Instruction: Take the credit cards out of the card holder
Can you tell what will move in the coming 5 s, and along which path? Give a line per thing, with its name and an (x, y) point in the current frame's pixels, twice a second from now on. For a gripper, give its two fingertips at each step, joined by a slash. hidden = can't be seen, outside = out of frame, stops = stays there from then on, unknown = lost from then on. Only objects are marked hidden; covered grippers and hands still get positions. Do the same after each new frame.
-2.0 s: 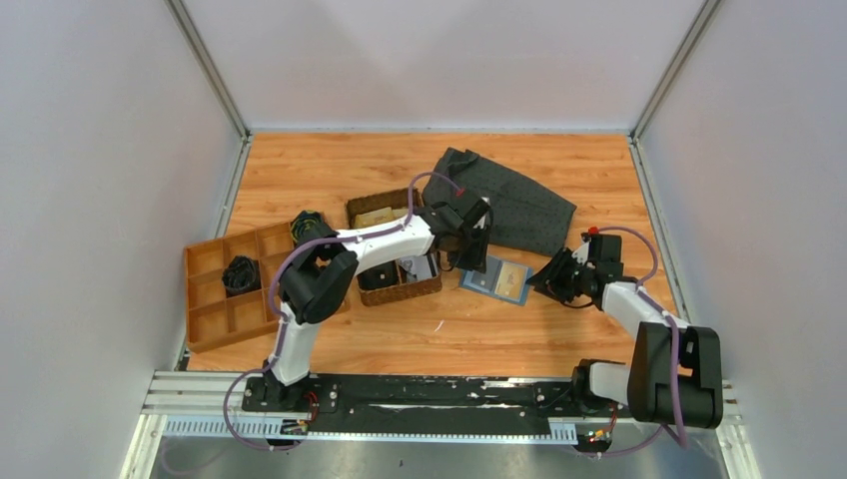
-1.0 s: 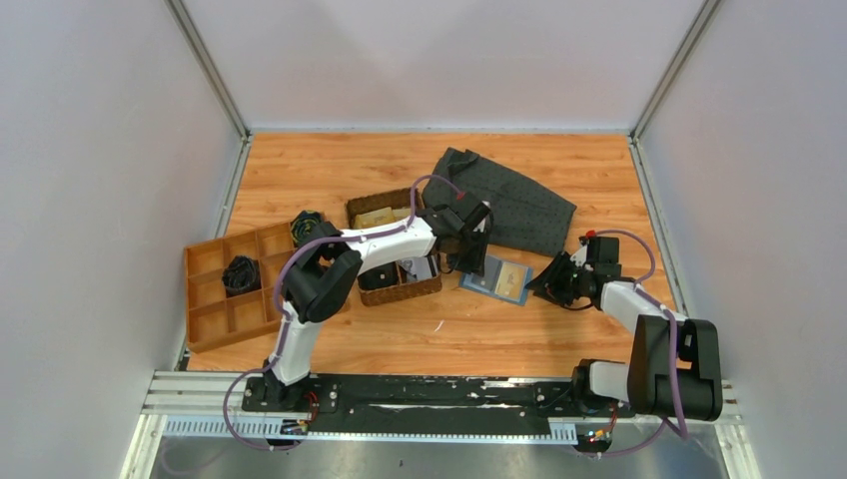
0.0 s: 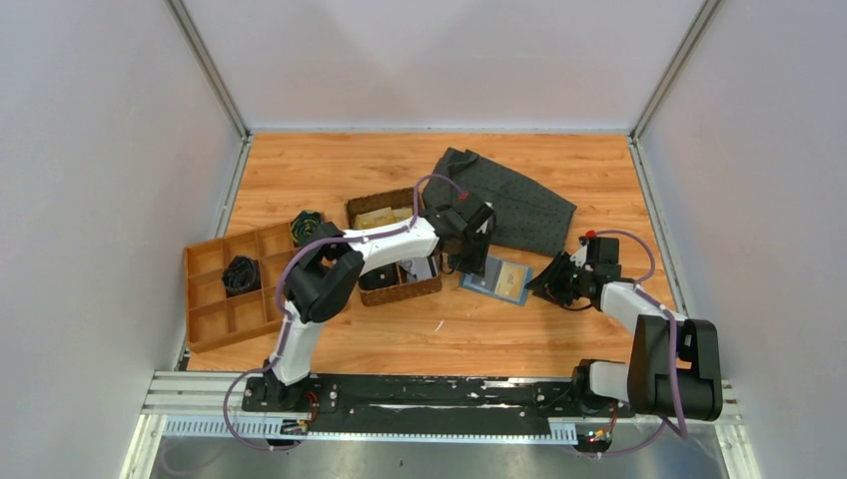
robot's left gripper: (472, 272)/(484, 275) (481, 275)/(492, 277) (485, 273)/(498, 275) (477, 275)/(490, 277) (486, 278)/(499, 280) (500, 279)/(511, 281) (521, 285)/(532, 287) (489, 277)/(500, 277) (473, 274)/(487, 275) stops
robot's right gripper: (527, 286)/(533, 291) (527, 286)/(533, 291) (527, 286)/(533, 291) (527, 286)/(533, 291) (527, 286)/(533, 291) (527, 286)/(533, 291) (543, 284)/(549, 289) (528, 278)/(534, 283) (520, 282)/(526, 287) (518, 281)/(524, 285) (506, 273)/(511, 277)

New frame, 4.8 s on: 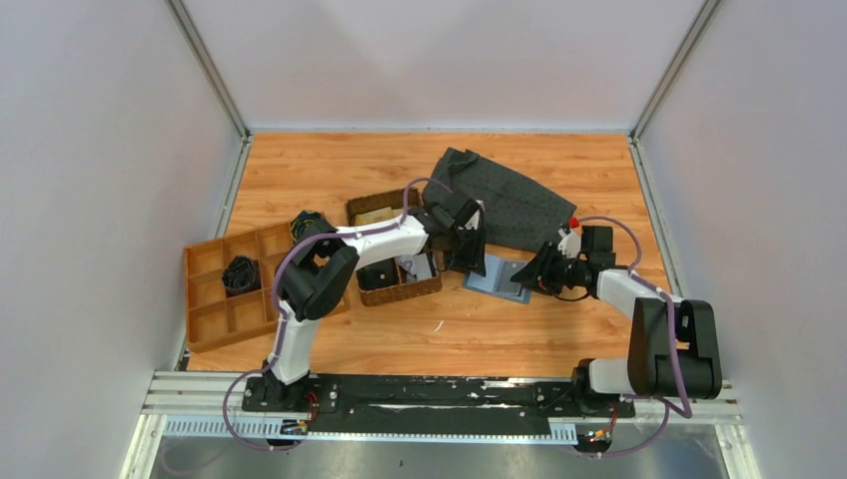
robot's right gripper: (512, 279)/(517, 283) (486, 265)/(491, 268) (492, 258)/(497, 261) (495, 273)/(500, 276) stops

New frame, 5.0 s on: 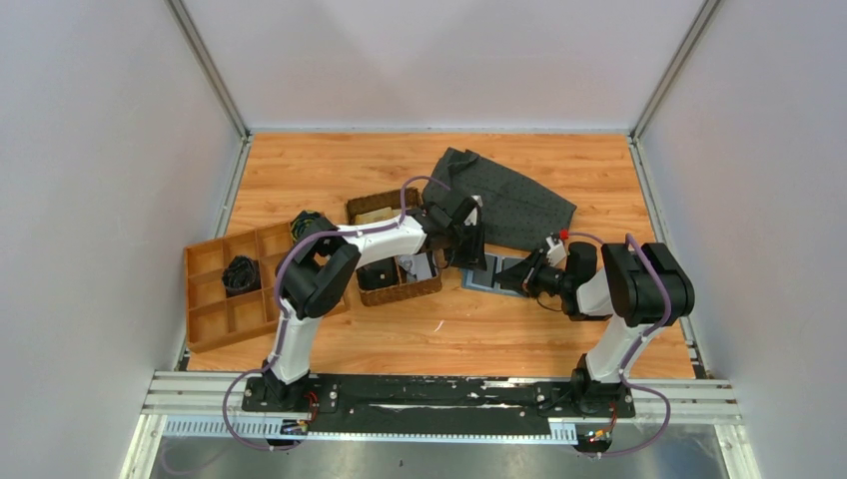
black credit card: (510, 274) (510, 274) (510, 274) (510, 274) (507, 273) (507, 276) (508, 275) (511, 269) (503, 248) (456, 243) (400, 251)
robot's left gripper: (472, 267)/(484, 267) (478, 269)/(489, 270) (479, 270)/(491, 270) (479, 270)/(490, 270) (479, 270)/(490, 270) (471, 271)/(483, 271) (469, 267)/(482, 267) (471, 260)/(484, 260) (454, 232)/(468, 233) (407, 225)/(422, 225) (346, 210)/(362, 208)
robot's right gripper: (495, 276)/(496, 278) (497, 274)/(498, 276) (501, 271)/(501, 271) (503, 273)/(503, 273) (513, 278)/(513, 278) (516, 283)/(516, 283) (518, 279)/(518, 279) (521, 271)/(521, 271) (514, 255)/(514, 255) (466, 245)/(466, 245) (405, 253)/(405, 253)

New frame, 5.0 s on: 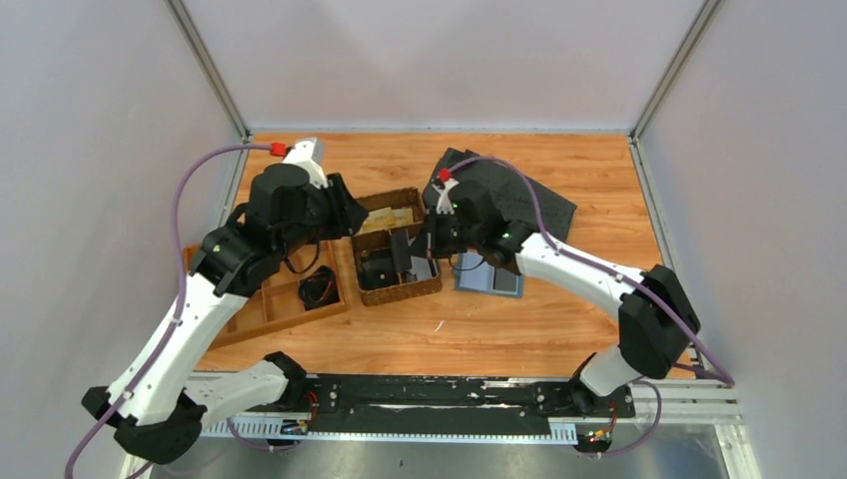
black credit card: (401, 251) (389, 251) (384, 258) (378, 266) stops
robot's left gripper: (350, 212)/(365, 210) (303, 205)/(319, 200) (299, 206)/(316, 201) (293, 205)/(310, 200) (299, 205)/(315, 200) (333, 209)/(349, 206) (451, 249)/(465, 250) (485, 270)/(498, 269) (497, 275)/(509, 274) (494, 280)/(506, 279) (491, 281)/(503, 281)
robot's right gripper: (407, 252)/(407, 252) (389, 256)/(389, 256) (390, 256)/(390, 256) (383, 260)/(383, 260) (367, 269)/(381, 264) (431, 246)/(451, 241) (510, 270)/(525, 276) (503, 265)/(513, 272) stops

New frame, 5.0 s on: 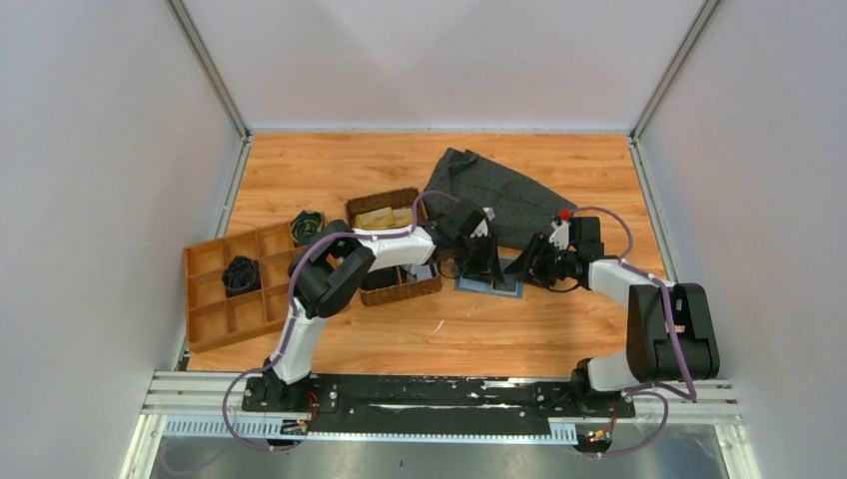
black credit card: (506, 275) (506, 275) (500, 273) (500, 273) (499, 273) (499, 273) (499, 273) (498, 271) (494, 270) stops
robot's left gripper: (491, 281)/(503, 281) (490, 281)/(501, 280) (486, 275)/(496, 274) (485, 271)/(495, 269) (483, 265)/(493, 263) (484, 265)/(494, 263) (484, 265)/(495, 263) (484, 265)/(493, 263) (483, 265)/(491, 264) stops
robot's right gripper: (506, 271)/(516, 277) (506, 271)/(516, 278) (508, 273)/(517, 280) (509, 266)/(518, 272) (505, 267)/(514, 273) (504, 266)/(513, 273) (504, 263)/(512, 270) (502, 264)/(509, 271) (500, 267)/(503, 270) stops

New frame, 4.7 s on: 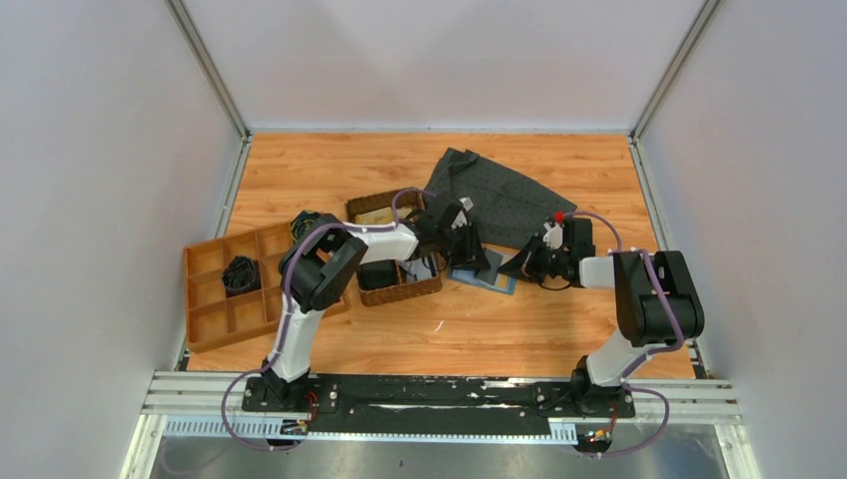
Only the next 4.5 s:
black credit card: (490, 267) (490, 266) (490, 265) (487, 260) (481, 253) (466, 242) (409, 247) (371, 262) (370, 270) (369, 273)
robot's left gripper: (482, 268)/(489, 266) (478, 264)/(482, 262) (482, 264)/(484, 263) (481, 264)/(481, 264) (472, 257)/(472, 257) (471, 242)/(471, 242) (405, 222)/(405, 222) (360, 253)/(360, 253) (362, 263)/(362, 263) (362, 264)/(373, 265)
robot's right gripper: (499, 269)/(499, 270) (499, 270)/(499, 270) (499, 270)/(499, 270) (499, 270)/(499, 270) (498, 270)/(499, 270) (506, 264)/(512, 268) (517, 258)/(528, 264) stops

